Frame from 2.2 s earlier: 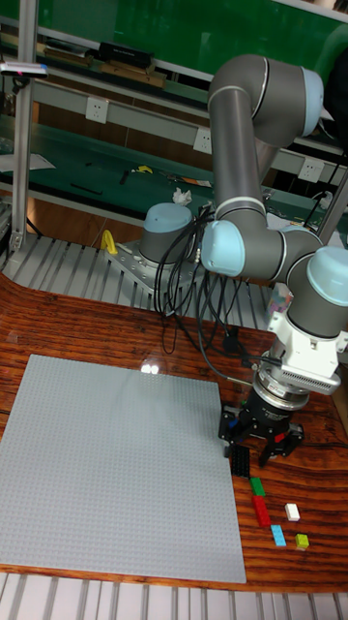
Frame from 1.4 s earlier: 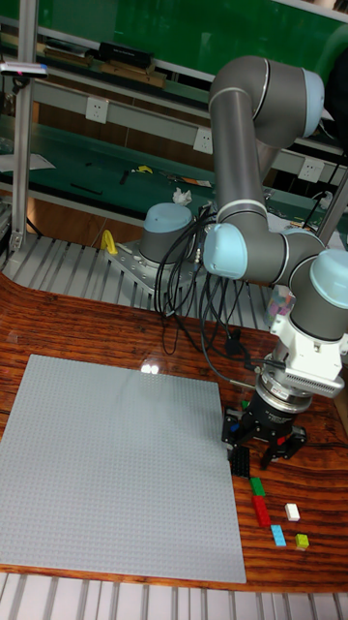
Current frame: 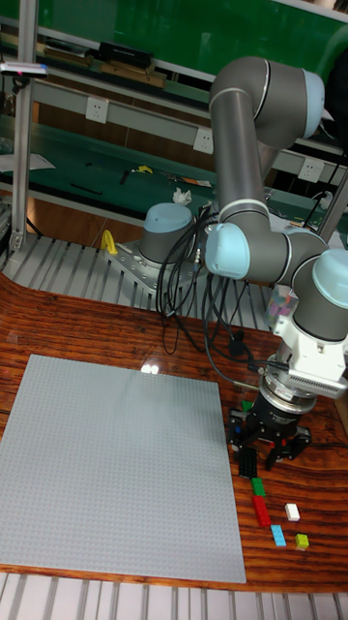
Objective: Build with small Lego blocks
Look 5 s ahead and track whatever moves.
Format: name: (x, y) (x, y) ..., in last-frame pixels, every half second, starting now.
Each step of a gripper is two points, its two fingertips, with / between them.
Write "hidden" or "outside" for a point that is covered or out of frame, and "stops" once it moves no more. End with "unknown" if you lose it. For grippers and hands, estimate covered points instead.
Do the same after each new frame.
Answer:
black two-finger gripper: (236, 461)/(269, 468) (233, 461)/(266, 468) (233, 462)/(264, 469) (235, 462)/(262, 469) stops

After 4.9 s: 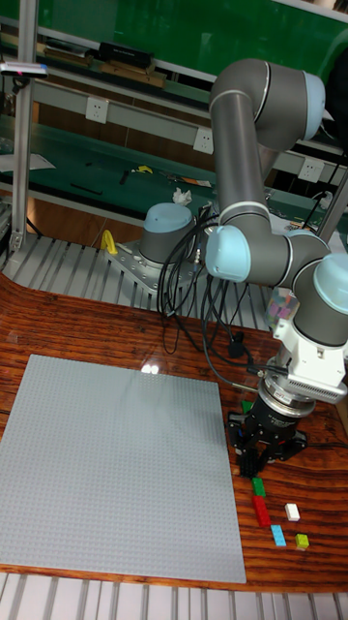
black Lego plate: (249, 462) (249, 462) (249, 457) (248, 451) (246, 449) (244, 450) (242, 451) (244, 449) (237, 448) (219, 444) (201, 441)
black two-finger gripper: (238, 464)/(260, 469) (238, 464)/(260, 469) (238, 458)/(259, 463) (238, 450)/(259, 456) (236, 449)/(257, 455) (234, 450)/(255, 456) (232, 451)/(253, 456) (234, 449)/(255, 455) (227, 448)/(248, 453) (208, 445)/(230, 450) (189, 442)/(211, 446)

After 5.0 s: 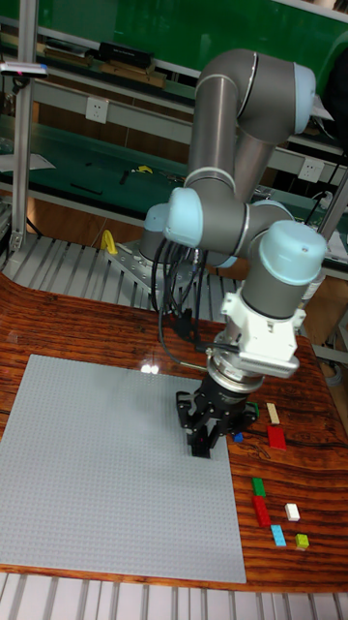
black Lego plate: (201, 441) (189, 445) (177, 450) (170, 454) (169, 466) (168, 470) stops
black two-finger gripper: (189, 442)/(211, 446) (177, 447)/(200, 450) (166, 451)/(188, 455) (157, 472)/(181, 476) (157, 472)/(181, 476) (157, 472)/(181, 476) (156, 471)/(180, 475) (155, 471)/(181, 475) (154, 471)/(181, 475) (154, 470)/(182, 473) (154, 467)/(182, 470)

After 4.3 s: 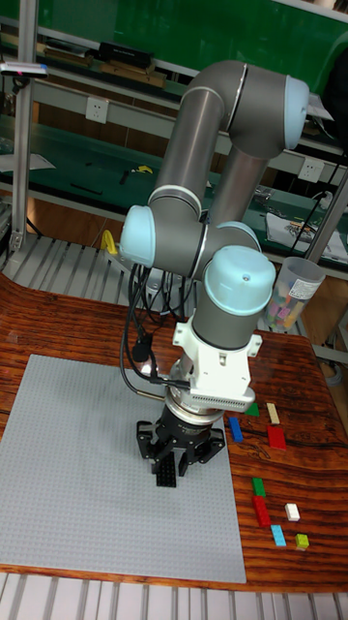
black two-finger gripper: (154, 471)/(182, 475) (154, 468)/(182, 471) (154, 465)/(182, 468) (154, 463)/(182, 465) (155, 463)/(182, 465) (155, 463)/(182, 465) (159, 465)/(179, 467) (165, 469)/(175, 470) (169, 473)/(173, 474) (169, 476)/(173, 476) (168, 473)/(172, 473)

